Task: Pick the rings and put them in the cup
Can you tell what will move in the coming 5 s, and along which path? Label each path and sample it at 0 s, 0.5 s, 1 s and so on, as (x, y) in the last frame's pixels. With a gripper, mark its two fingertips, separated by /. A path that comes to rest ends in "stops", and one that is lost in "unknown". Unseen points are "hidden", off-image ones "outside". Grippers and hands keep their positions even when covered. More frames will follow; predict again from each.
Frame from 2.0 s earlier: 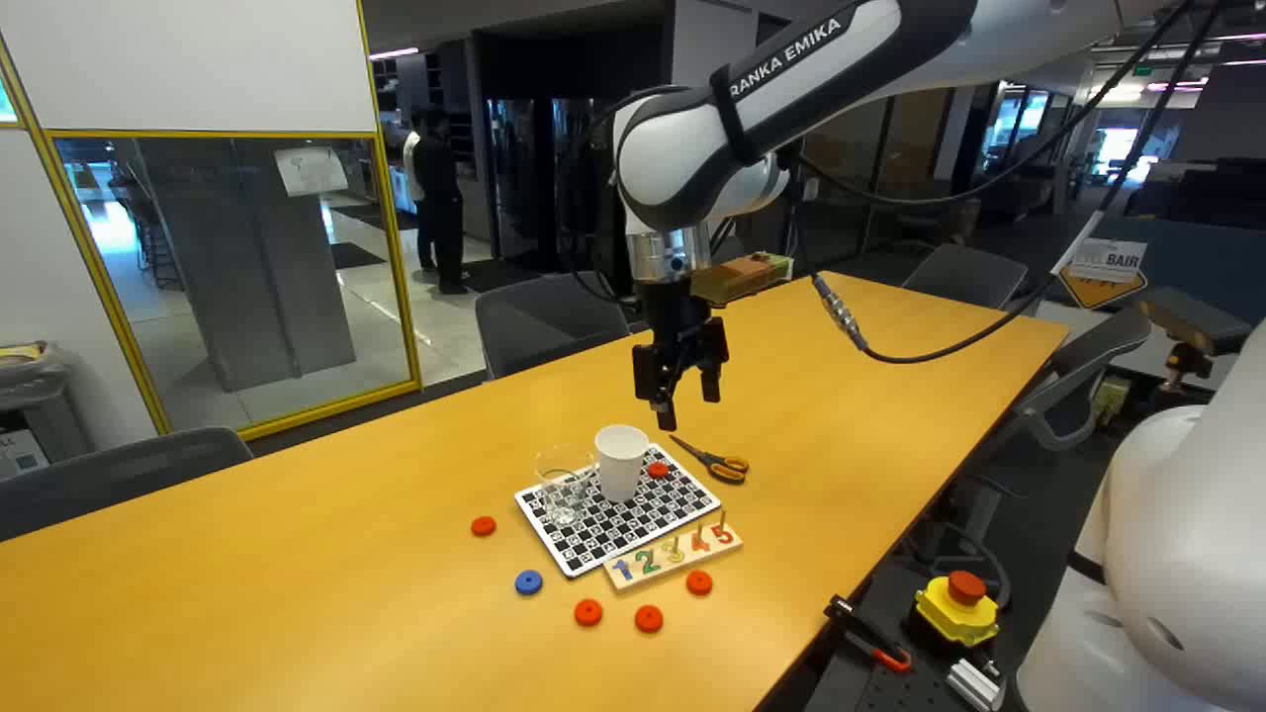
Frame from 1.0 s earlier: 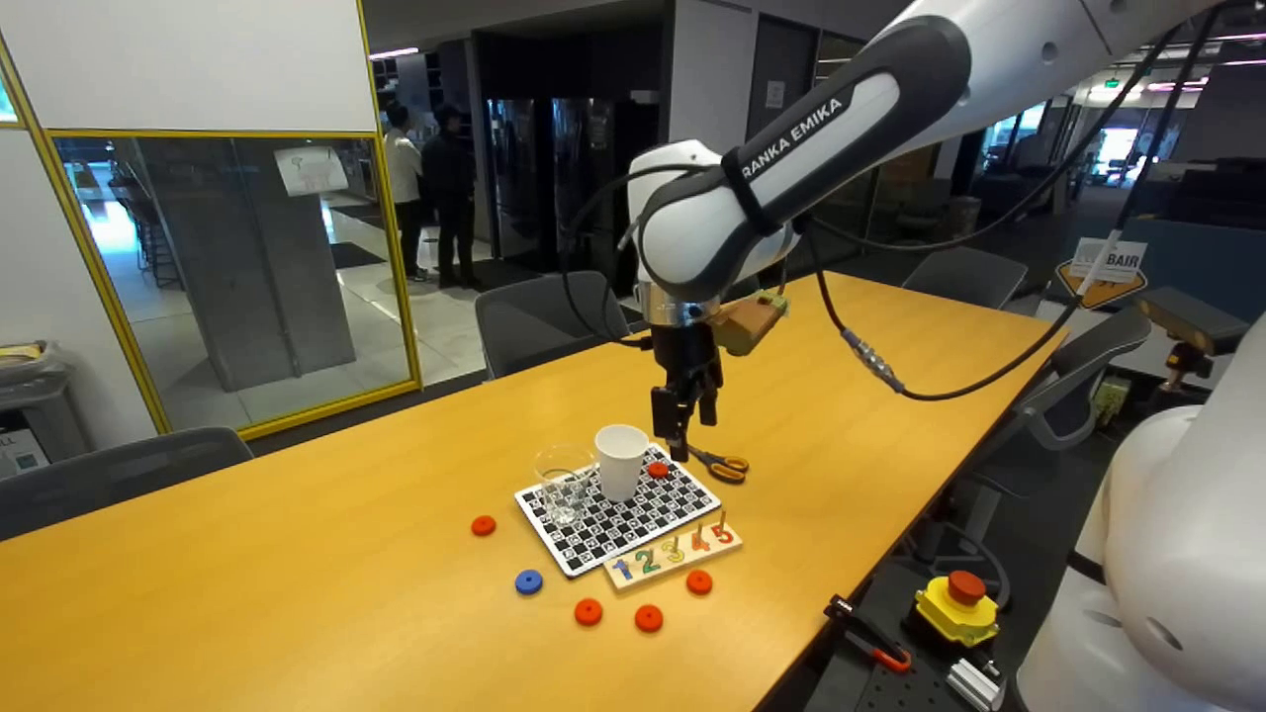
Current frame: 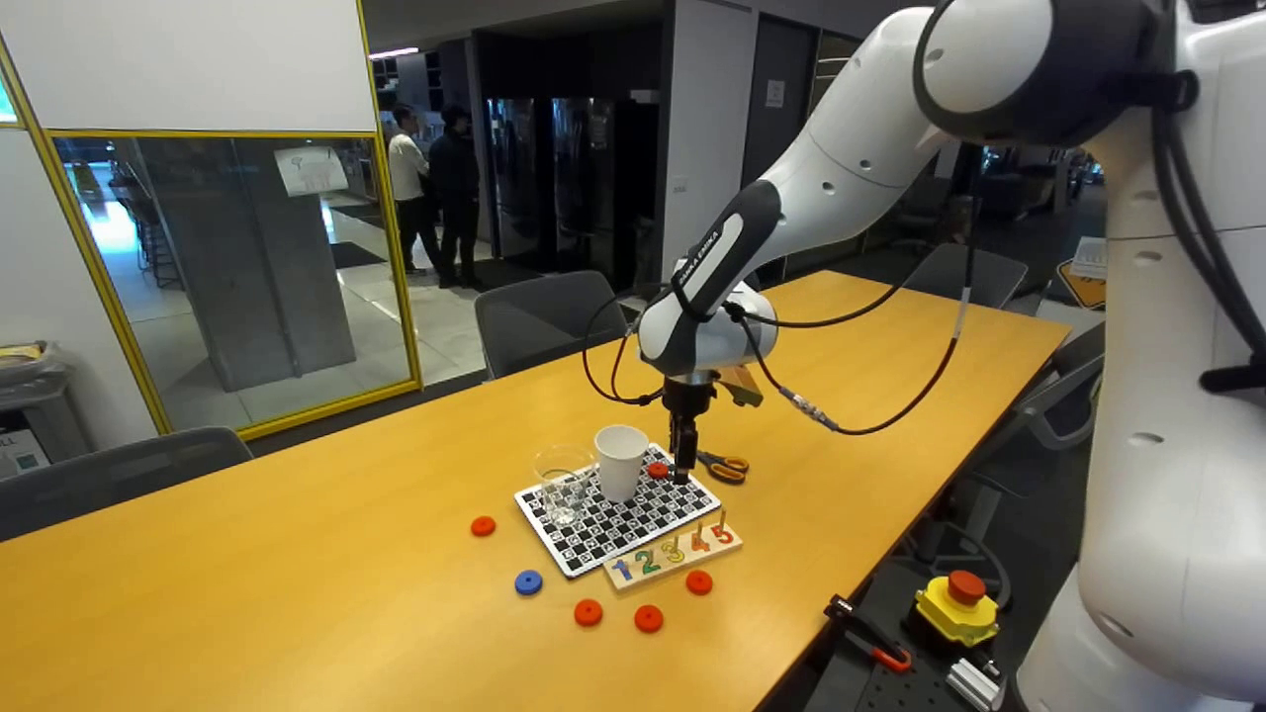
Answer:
orange ring: (657, 471) (657, 471) (657, 471) (657, 471) (657, 471) (657, 469) (657, 456) (651, 423) (627, 419) (619, 435) (621, 439)
gripper: (675, 454)/(681, 483) (663, 453)/(668, 481) (659, 452)/(665, 479) (661, 451)/(667, 478) (658, 454)/(663, 481) (655, 459)/(658, 473) (656, 446)/(657, 459) (652, 410)/(651, 425) (627, 411)/(623, 425) (619, 429)/(612, 443) (621, 434)/(614, 447)

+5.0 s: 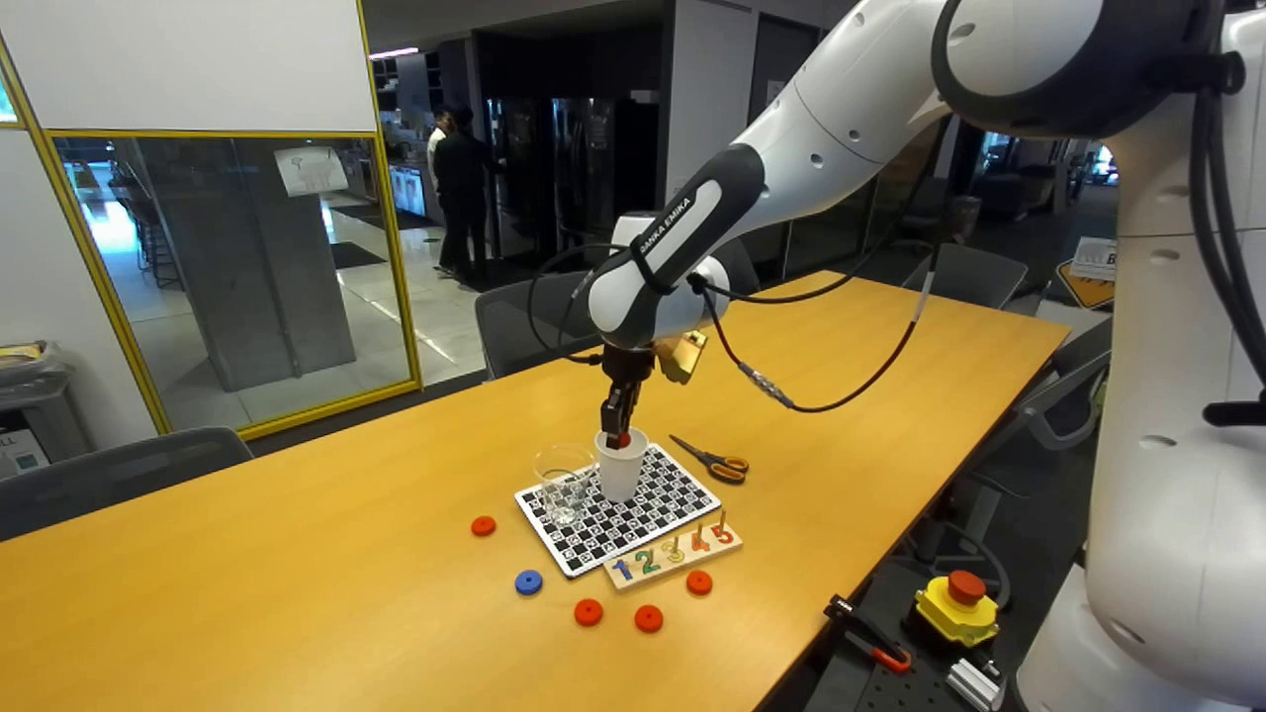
orange ring: (698, 581) (698, 581) (698, 581) (698, 581) (698, 581) (698, 581) (698, 581) (698, 581) (701, 580) (701, 561) (681, 517)
gripper: (621, 434)/(614, 447) (624, 428)/(614, 443) (643, 420)/(616, 444) (680, 446)/(637, 466) (719, 512)/(668, 537) (717, 551)/(666, 572) (719, 575)/(669, 592) (722, 573)/(675, 593) (718, 574)/(685, 590) (715, 565)/(694, 576) (684, 498)/(661, 506)

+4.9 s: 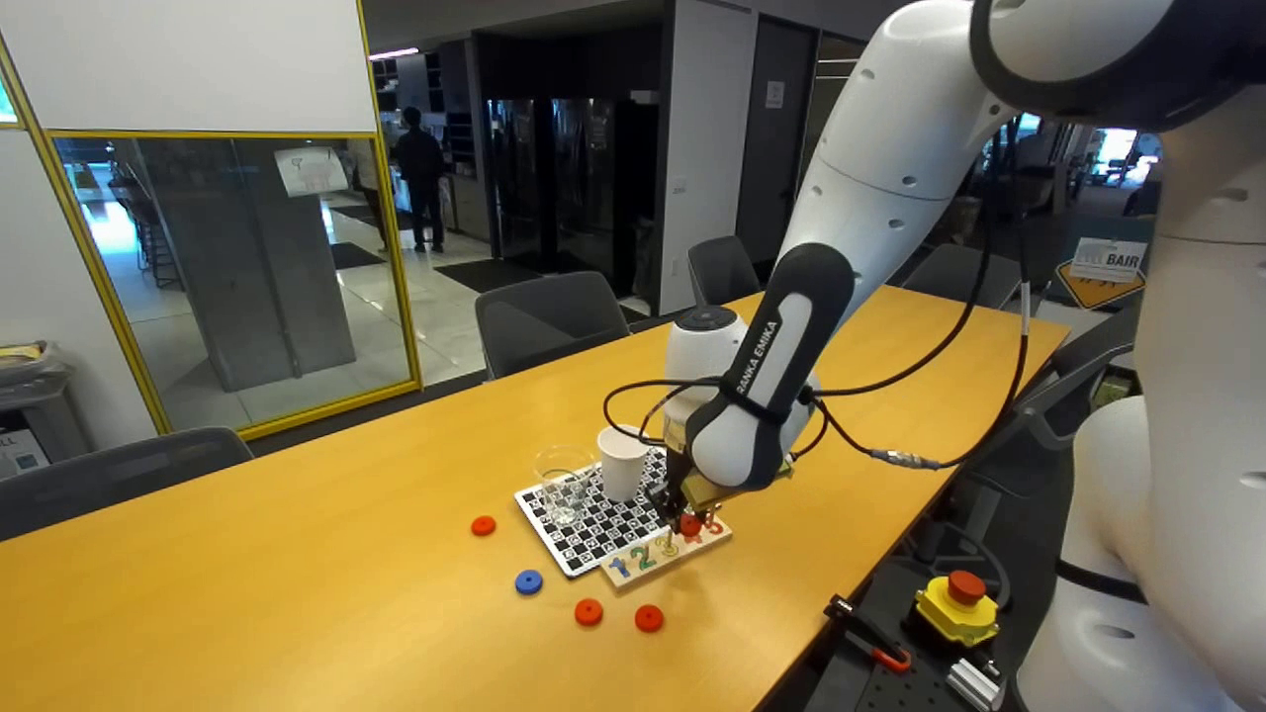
orange ring: (688, 526) (662, 493) (636, 459) (619, 435) hidden hidden hidden hidden hidden hidden hidden
gripper: (697, 520)/(675, 529) (650, 448)/(625, 454) (632, 433)/(608, 435) (630, 434)/(607, 436) (641, 430)/(603, 432) (650, 440)/(595, 447) (680, 500)/(616, 511) (703, 567)/(638, 578) (698, 604)/(636, 617) (680, 607)/(619, 621) (671, 615)/(610, 629)

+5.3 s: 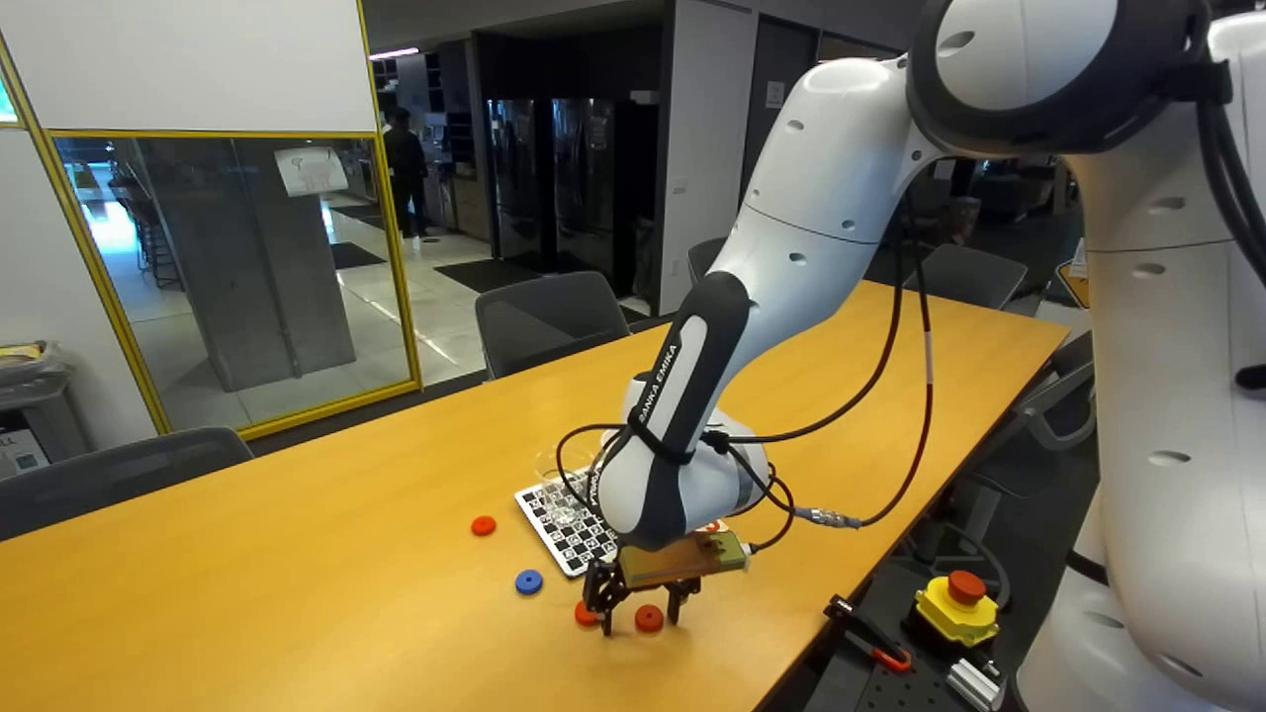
orange ring: (649, 619) (649, 619) (649, 619) (664, 591) (637, 475) (631, 446) (629, 435) hidden hidden hidden hidden
gripper: (669, 618)/(608, 631) (671, 613)/(611, 626) (671, 614)/(632, 624) (677, 592)/(651, 601) (648, 474)/(622, 477) (644, 431)/(619, 431) (641, 438)/(617, 438) (646, 440)/(608, 437) (648, 433)/(595, 429) (634, 453)/(575, 451) (626, 521)/(562, 524)

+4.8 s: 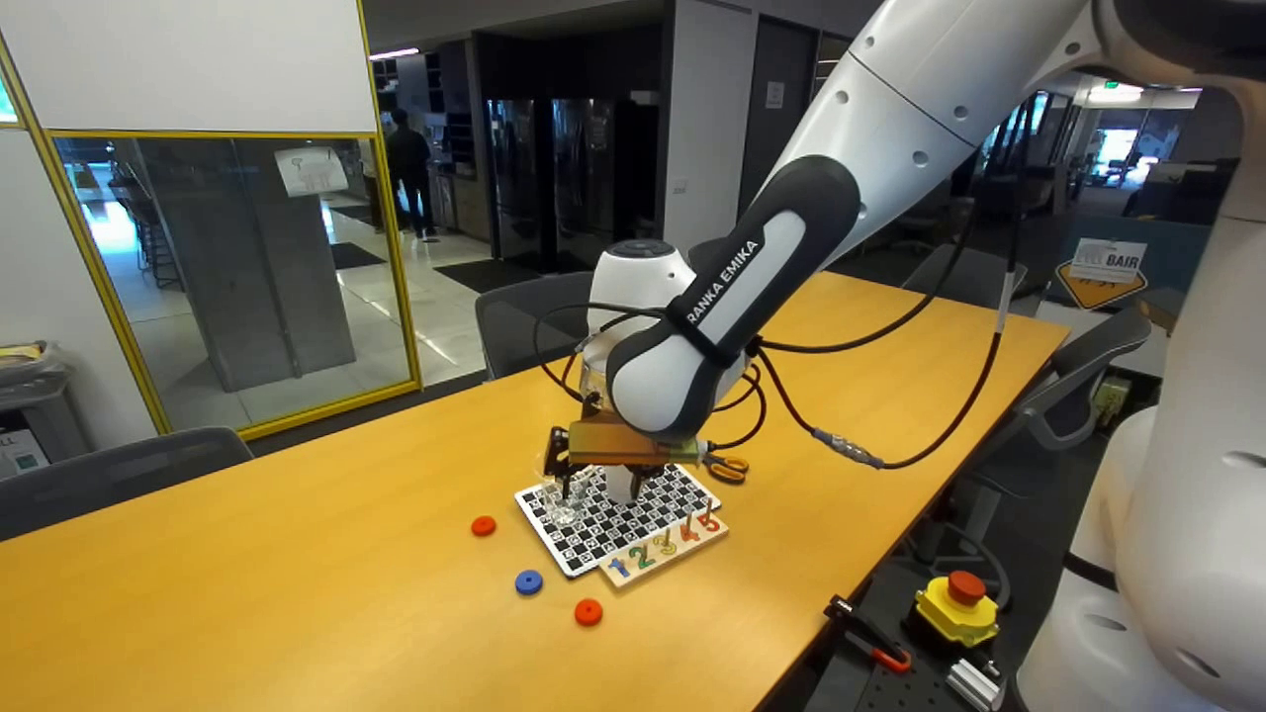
orange ring: (588, 611) (588, 611) (588, 611) (588, 611) (588, 611) (590, 610) (592, 598) (596, 516) (602, 442) (622, 426) (625, 441)
gripper: (630, 493)/(566, 494) (629, 561)/(565, 568) (626, 586)/(563, 595) (624, 595)/(561, 606) (624, 600)/(561, 611) (617, 610)/(570, 618) (608, 612)/(580, 617) (602, 536)/(574, 538) (617, 446)/(590, 444) (636, 430)/(612, 427) (635, 443)/(613, 440)

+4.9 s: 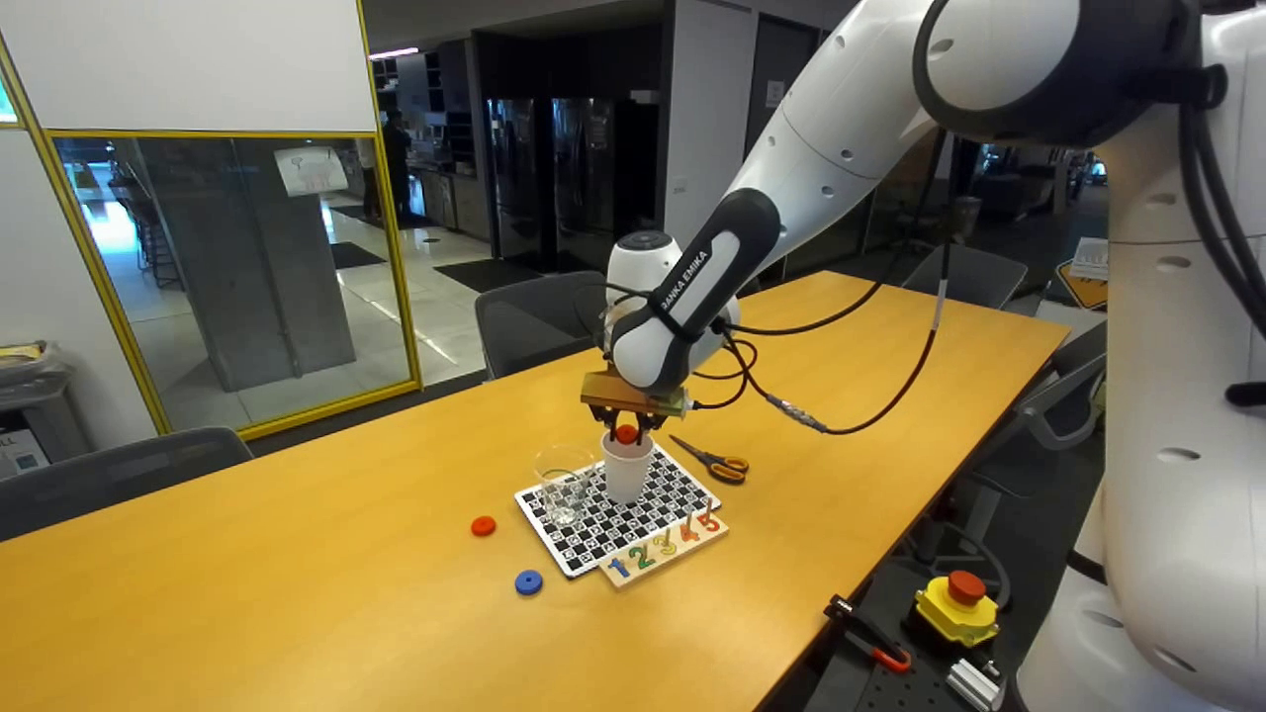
gripper: (637, 440)/(614, 437) (641, 440)/(602, 434) (624, 412)/(571, 408) (534, 419)/(473, 426) (485, 480)/(429, 502) (502, 512)/(461, 546) (493, 506)/(453, 540) (498, 503)/(457, 536) (503, 510)/(461, 542) stops

